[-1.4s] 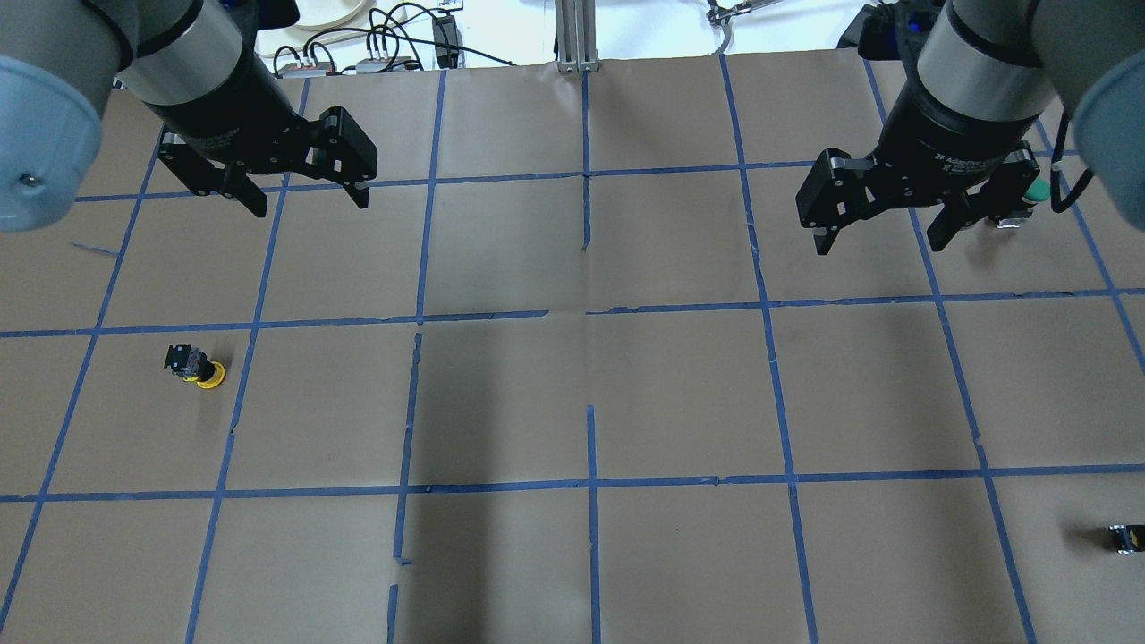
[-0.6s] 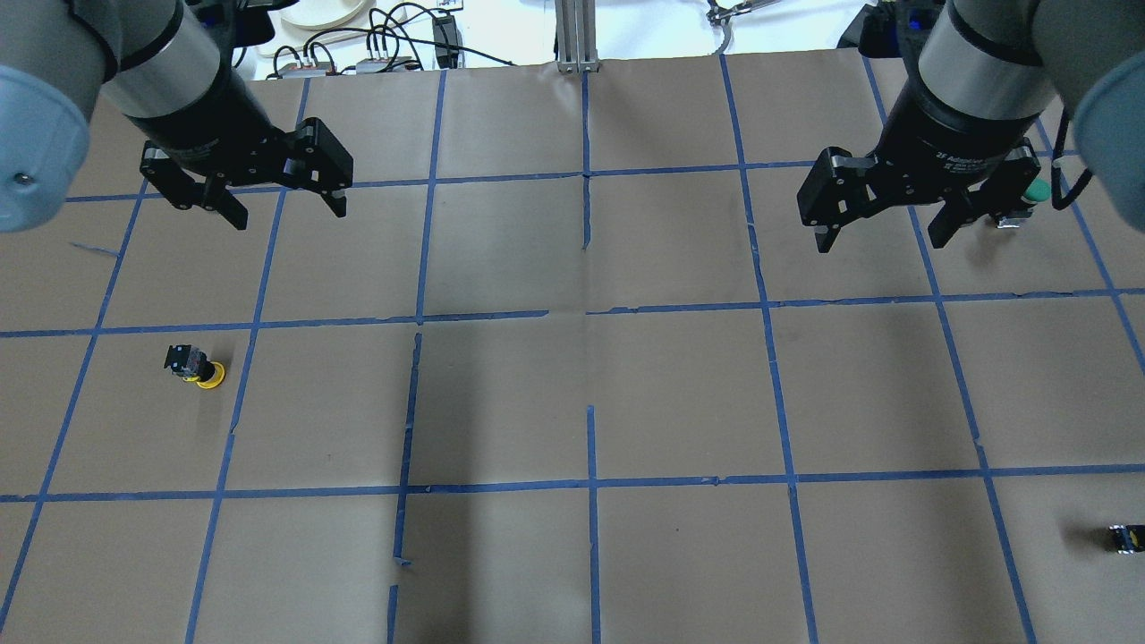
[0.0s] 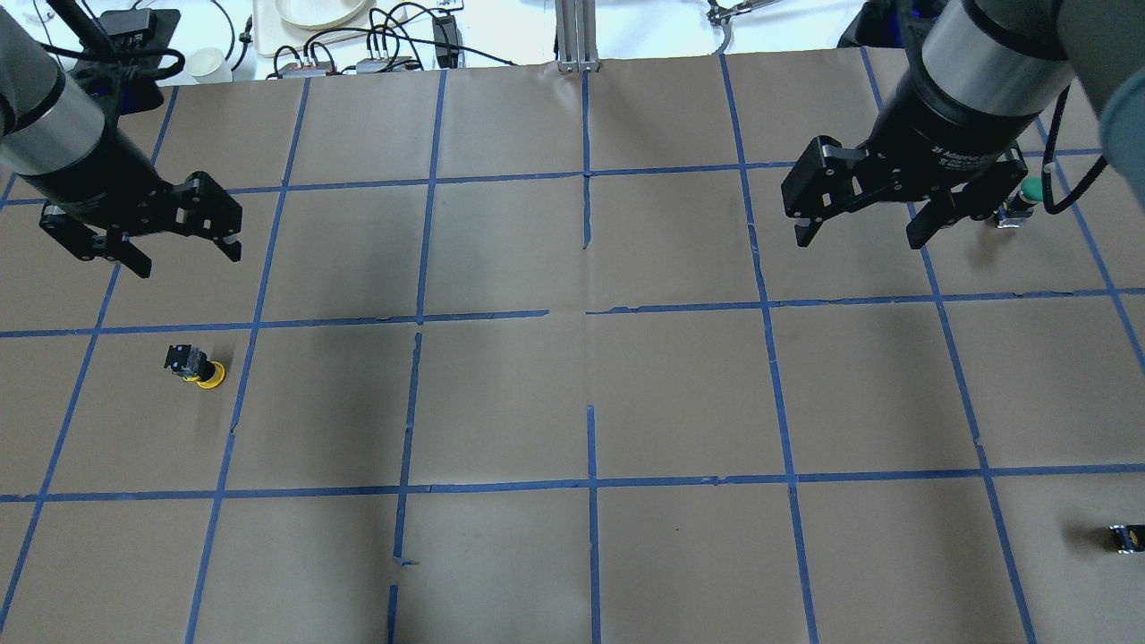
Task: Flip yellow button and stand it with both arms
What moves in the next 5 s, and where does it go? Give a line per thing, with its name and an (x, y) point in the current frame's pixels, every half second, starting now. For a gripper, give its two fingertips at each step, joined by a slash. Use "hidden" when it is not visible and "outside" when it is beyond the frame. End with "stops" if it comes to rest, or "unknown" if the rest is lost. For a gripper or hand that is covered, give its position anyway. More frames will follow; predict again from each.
yellow push button: (195, 367) (195, 367) (195, 367) (195, 367) (195, 367) (197, 366) (240, 348) (346, 313) (471, 264) (555, 236) (620, 211)
robot's left gripper: (152, 271)/(235, 256) (115, 310)/(188, 303) (138, 340)/(200, 335) (158, 355)/(214, 351) (166, 357)/(211, 354) (178, 356)/(201, 354) (189, 341)/(210, 340) (314, 304)/(329, 298) (442, 264)/(450, 254) (537, 230)/(541, 219) (588, 214)/(594, 200)
robot's right gripper: (804, 237)/(906, 241) (815, 221)/(919, 243) (825, 235)/(928, 279) (760, 222)/(841, 294) (731, 224)/(804, 301) (724, 235)/(794, 312) (704, 236)/(767, 317) (715, 194)/(765, 285) (706, 161)/(742, 259) (696, 155)/(727, 251) (694, 157)/(724, 250)

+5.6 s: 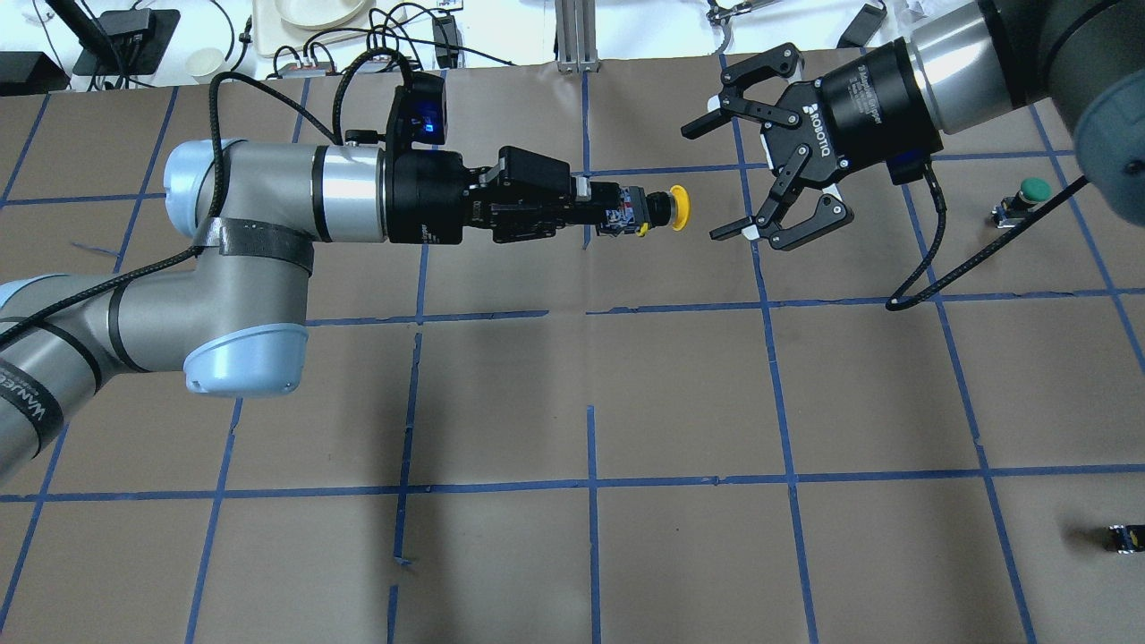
yellow push button: (644, 209) (654, 208) (656, 207) (657, 206) (657, 206) (657, 206) (657, 204) (657, 202) (662, 195) (727, 237) (842, 277)
robot's left gripper: (611, 211)/(619, 197) (620, 211)/(629, 195) (623, 211)/(632, 195) (624, 210)/(633, 195) (624, 210)/(633, 195) (624, 210)/(633, 195) (624, 210)/(633, 194) (623, 210)/(633, 194) (607, 212)/(627, 177) (539, 152)/(589, 114) (416, 172)/(490, 150)
robot's right gripper: (685, 140)/(711, 233) (681, 132)/(704, 223) (679, 137)/(699, 221) (678, 146)/(697, 222) (682, 142)/(705, 233) (673, 161)/(696, 250) (668, 175)/(684, 238) (667, 185)/(677, 226) (673, 181)/(683, 221) (727, 202)/(745, 239) (833, 257)/(864, 279)

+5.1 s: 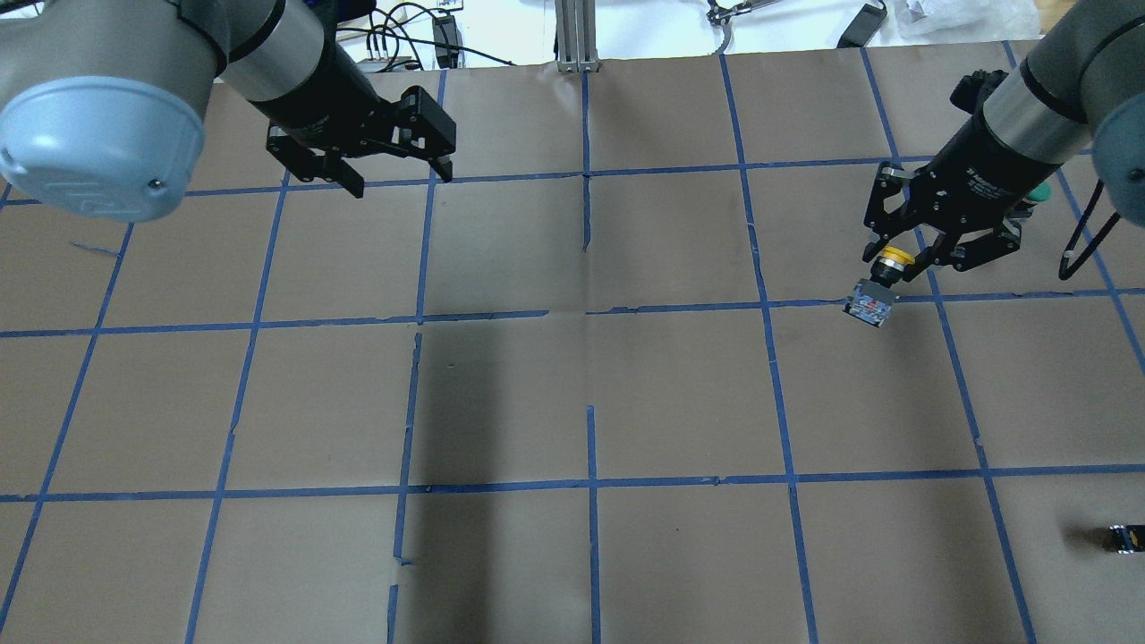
yellow push button: (878, 288) (961, 298) (1022, 293) (1062, 292) (1066, 296) (1063, 305) (1064, 315) (1063, 324) (1068, 331) stops
robot's left gripper: (368, 189)/(448, 173) (311, 202)/(397, 194) (309, 209)/(395, 202) (304, 221)/(391, 215) (308, 235)/(394, 230) (305, 239)/(390, 236) (300, 232)/(387, 232) (294, 267)/(382, 267) (301, 273)/(388, 273) (301, 265)/(387, 265) (300, 262)/(387, 262)
robot's right gripper: (865, 258)/(898, 276) (944, 270)/(978, 279) (1013, 263)/(1047, 266) (1051, 265)/(1086, 267) (1054, 269)/(1090, 269) (1050, 280)/(1086, 281) (1054, 287)/(1091, 291) (1060, 295)/(1095, 305) (1068, 302)/(1102, 315) stops

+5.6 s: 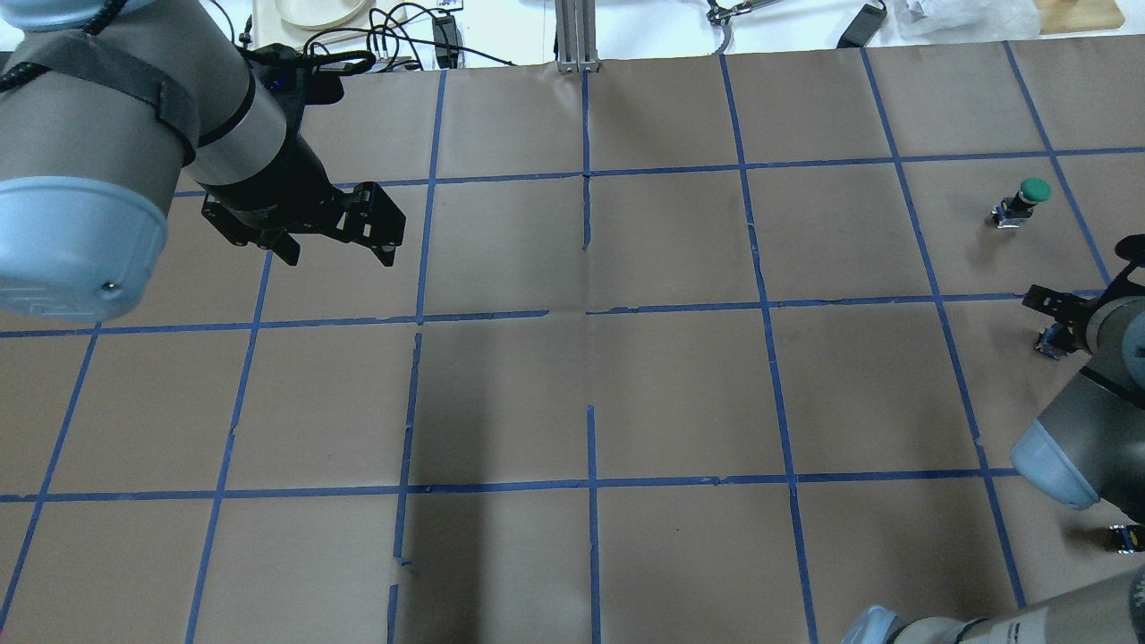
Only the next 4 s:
robot's left gripper: (301, 257)/(387, 257) (298, 256)/(385, 256) (298, 246)/(385, 246) (297, 250)/(385, 250) (301, 252)/(388, 252) (300, 240)/(387, 240) stops
robot's right gripper: (1051, 301)/(1127, 331) (1050, 297)/(1129, 327) (1053, 276)/(1140, 302) (1031, 250)/(1128, 269) (931, 238)/(1038, 243) (862, 276)/(978, 274) (853, 294)/(969, 293) (848, 301)/(963, 299) (840, 294)/(955, 291)

